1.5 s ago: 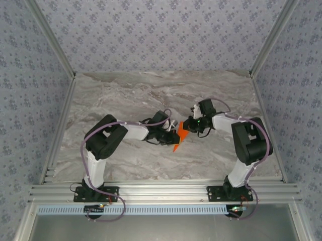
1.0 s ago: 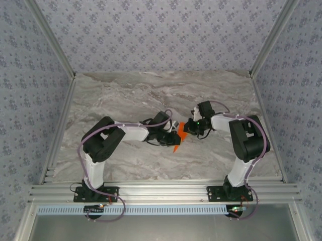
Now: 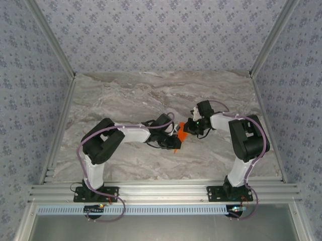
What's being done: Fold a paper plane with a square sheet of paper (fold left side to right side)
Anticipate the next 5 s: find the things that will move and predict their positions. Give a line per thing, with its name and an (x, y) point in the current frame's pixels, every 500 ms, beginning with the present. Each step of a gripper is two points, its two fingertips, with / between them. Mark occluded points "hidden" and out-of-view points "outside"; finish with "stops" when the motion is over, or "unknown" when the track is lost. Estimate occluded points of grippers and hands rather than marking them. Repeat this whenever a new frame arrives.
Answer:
robot's left gripper: (179, 148)/(180, 148) (178, 149)/(180, 149) (175, 151)/(176, 151) (171, 155)/(171, 155) (179, 146)/(180, 146) (178, 147)/(179, 147) (178, 148)/(179, 147) (179, 147)/(179, 147) (179, 146)/(180, 146) (179, 146)/(181, 146) (169, 131)/(175, 131)
robot's right gripper: (183, 131)/(184, 132) (183, 131)/(184, 132) (184, 131)/(184, 132) (184, 131)/(184, 132) (183, 131)/(184, 132) (184, 129)/(185, 130) (178, 139)/(179, 139) (180, 139)/(181, 139) (187, 131)/(188, 131) (198, 119)/(199, 119) (192, 114)/(200, 117)

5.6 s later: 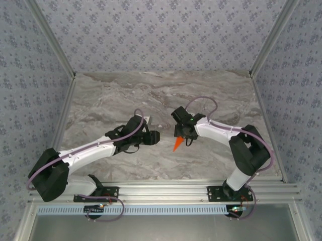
orange paper plane: (185, 132) (185, 131) (181, 133) (173, 140) (179, 141) (179, 141) (178, 141) (175, 121) (178, 107) (180, 108) (180, 109)
robot's left gripper: (150, 136)/(158, 136) (149, 135)/(157, 136) (145, 134)/(154, 135) (135, 131)/(146, 131) (134, 132)/(146, 132) (134, 132)/(146, 132) (134, 132)/(146, 132) (134, 134)/(150, 134) (134, 137)/(150, 139) (134, 137)/(150, 139) (126, 134)/(142, 133)
robot's right gripper: (179, 133)/(190, 134) (185, 134)/(188, 134) (183, 128)/(183, 128) (182, 141)/(182, 142) (181, 138)/(188, 138) (178, 148)/(185, 147) (177, 150)/(181, 149) (174, 123)/(175, 123) (178, 113)/(179, 113) (180, 115)/(181, 115) (178, 116)/(184, 115)

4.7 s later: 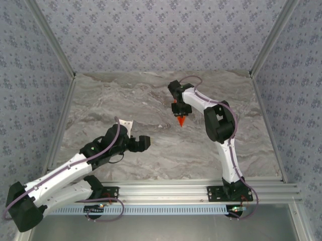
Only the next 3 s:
robot's left gripper: (133, 137)/(148, 139) (117, 130)/(132, 126) (86, 124)/(104, 117) (86, 128)/(104, 125) (90, 123)/(107, 121) (92, 117)/(108, 116) (92, 116)/(109, 115)
robot's right gripper: (179, 116)/(182, 115) (179, 112)/(187, 111) (209, 115)/(229, 116) (218, 124)/(236, 127) (216, 118)/(233, 119) (214, 115)/(231, 116) (214, 115)/(230, 115)

